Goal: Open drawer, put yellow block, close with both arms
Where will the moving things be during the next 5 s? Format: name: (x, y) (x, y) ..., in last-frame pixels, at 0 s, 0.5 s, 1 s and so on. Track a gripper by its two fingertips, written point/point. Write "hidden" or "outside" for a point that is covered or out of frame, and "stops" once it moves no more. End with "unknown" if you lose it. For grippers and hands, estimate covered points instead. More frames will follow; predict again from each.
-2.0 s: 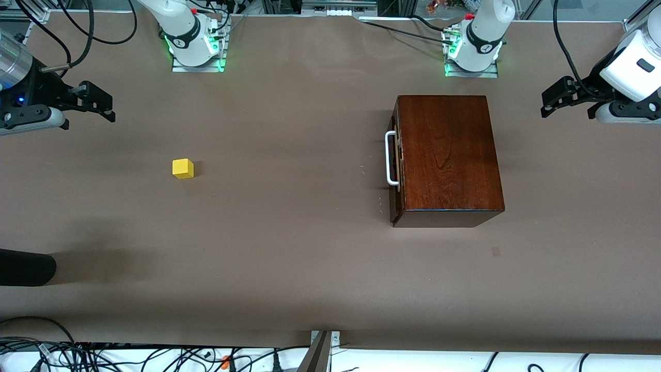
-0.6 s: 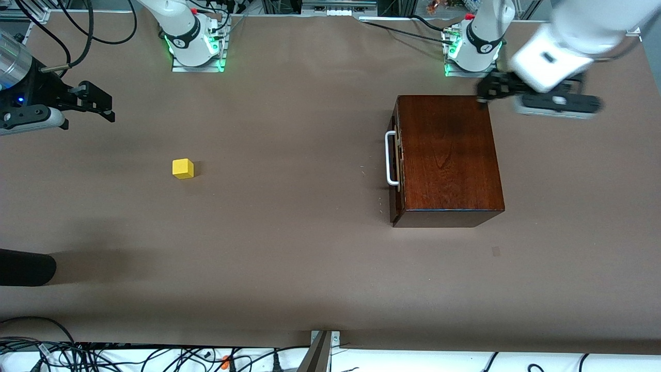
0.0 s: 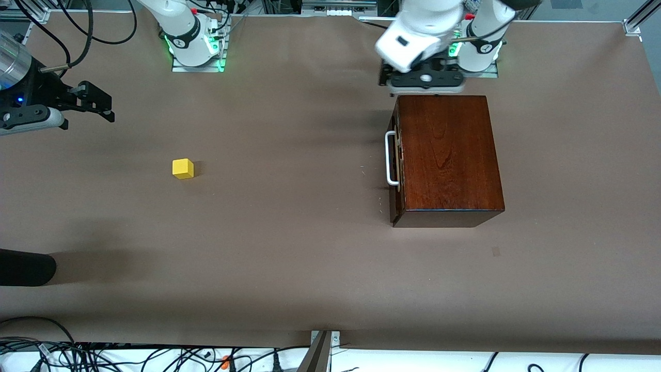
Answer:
wooden drawer with white handle: (437, 159) (437, 159) (437, 159) (437, 159) (437, 159) (437, 159) (430, 159) (418, 159) (404, 159) (393, 159) (393, 159)
robot's left gripper: (392, 93)/(432, 93) (365, 108)/(401, 108) (358, 131)/(391, 130) (359, 151)/(389, 149) (362, 158)/(390, 156) (362, 160)/(390, 158) (353, 158)/(381, 156) (340, 158)/(368, 156) (327, 156)/(354, 154) (306, 152)/(334, 150) (290, 149)/(318, 149)
robot's right gripper: (69, 125)/(111, 119) (69, 125)/(111, 119) (69, 125)/(111, 119) (68, 125)/(111, 119) (67, 126)/(109, 119) (66, 126)/(108, 119) (66, 126)/(108, 119) (69, 132)/(110, 127) (98, 159)/(134, 154) (130, 176)/(161, 172) (154, 175)/(182, 171)

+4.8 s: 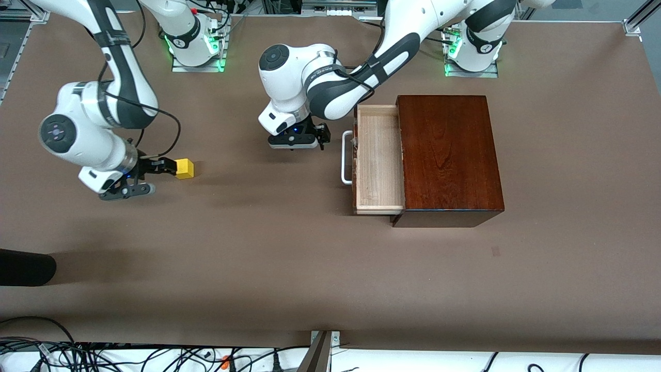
yellow block: (183, 168) (183, 168) (191, 170) (200, 171) (247, 162) (322, 134) (360, 135) (364, 139) (367, 142) stops
robot's left gripper: (293, 147)/(321, 147) (290, 152)/(320, 151) (340, 143)/(377, 141) (425, 150)/(465, 144) (469, 156)/(509, 154) (549, 130)/(595, 131) (563, 123)/(610, 126) stops
robot's right gripper: (144, 177)/(173, 172) (160, 172)/(186, 168) (167, 172)/(190, 169) (177, 173)/(192, 170) (237, 166)/(251, 155) (321, 141)/(329, 126) (362, 142)/(364, 126) (376, 140)/(376, 124) (372, 149)/(371, 134) (369, 160)/(369, 135) (371, 154)/(374, 126)

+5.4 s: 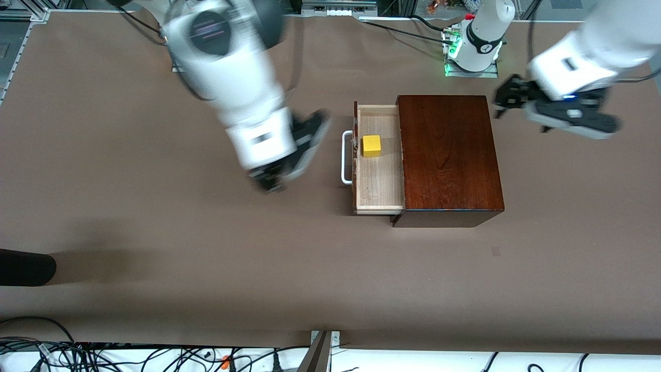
yellow block: (371, 146) (371, 146) (371, 146) (371, 146) (371, 146) (372, 146) (387, 147) hidden hidden hidden hidden
wooden drawer with white handle: (393, 159) (393, 159) (393, 159) (393, 159) (393, 159) (395, 159) (412, 159) (431, 159) (437, 159) stops
robot's left gripper: (497, 115)/(541, 128) (406, 124)/(435, 151) (355, 123)/(358, 155) (331, 129)/(324, 156) (345, 147)/(340, 174) (351, 145)/(346, 172) (368, 150)/(367, 179) (384, 151)/(384, 181) (396, 153)/(398, 182) (374, 143)/(381, 171) (353, 118)/(379, 138)
robot's right gripper: (278, 188)/(298, 155) (129, 223)/(167, 196) (97, 166)/(138, 158) (61, 146)/(101, 143) (66, 150)/(106, 147) (71, 151)/(113, 147) (74, 151)/(116, 146) stops

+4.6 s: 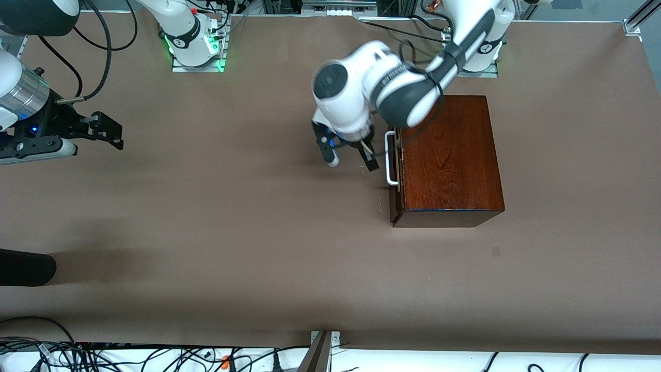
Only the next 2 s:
robot's left gripper: (362, 137)/(373, 164) (363, 111)/(393, 130) (447, 115)/(492, 125) (498, 126)/(543, 126) (526, 120)/(567, 118)

